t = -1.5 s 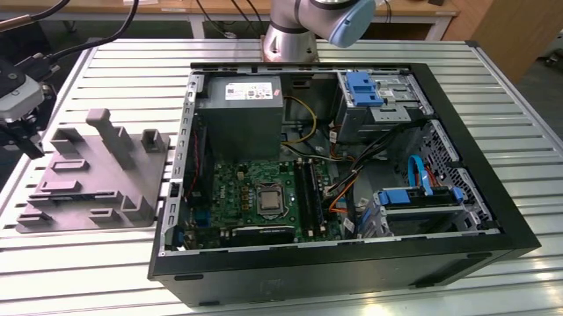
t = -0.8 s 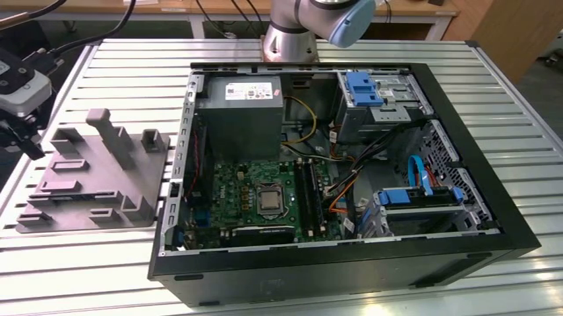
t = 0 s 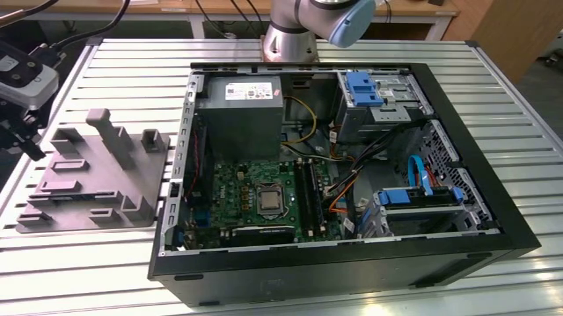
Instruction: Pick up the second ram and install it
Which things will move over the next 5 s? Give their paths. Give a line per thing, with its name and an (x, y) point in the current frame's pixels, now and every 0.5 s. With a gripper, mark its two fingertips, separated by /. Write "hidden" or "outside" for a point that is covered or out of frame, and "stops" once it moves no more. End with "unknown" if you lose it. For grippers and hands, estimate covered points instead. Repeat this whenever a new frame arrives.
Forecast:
gripper: (49, 164)/(49, 164) (49, 165)/(49, 165) (49, 166)/(49, 166) (49, 166)/(49, 166) (49, 167)/(49, 167) (50, 168)/(50, 168) (50, 169)/(50, 169) (51, 169)/(51, 169) (52, 169)/(52, 169) (56, 171)/(56, 171) (60, 174)/(60, 174)

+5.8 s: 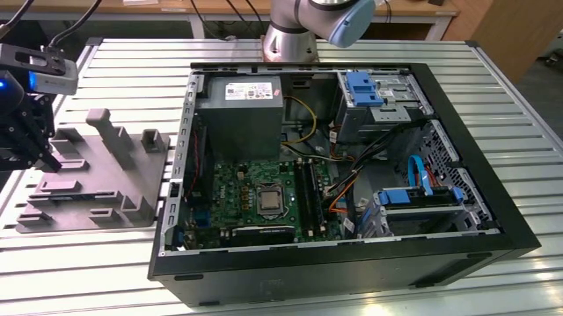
gripper: (63, 177)/(63, 177) (65, 178)/(65, 178) (68, 181)/(68, 181) (70, 183)/(70, 183) (70, 183)/(70, 183) (72, 185)/(72, 185) (75, 187)/(75, 187) stops

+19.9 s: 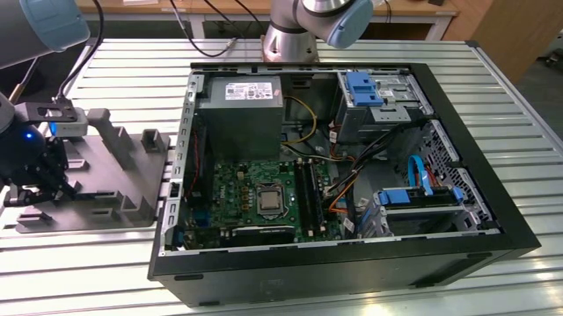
RAM stick: (73, 197) (72, 197) (71, 197) (71, 197) (70, 196) (69, 194) (66, 190) (61, 185) (56, 179) (50, 172) (45, 168)
gripper: (79, 201)/(79, 203) (78, 200)/(78, 202) (78, 200)/(78, 202) (78, 200)/(77, 202) (78, 200)/(77, 202) (76, 198)/(75, 200) (71, 194)/(71, 196) (66, 189)/(65, 191) (59, 183)/(58, 184) (53, 177)/(52, 179) (47, 172)/(46, 173)

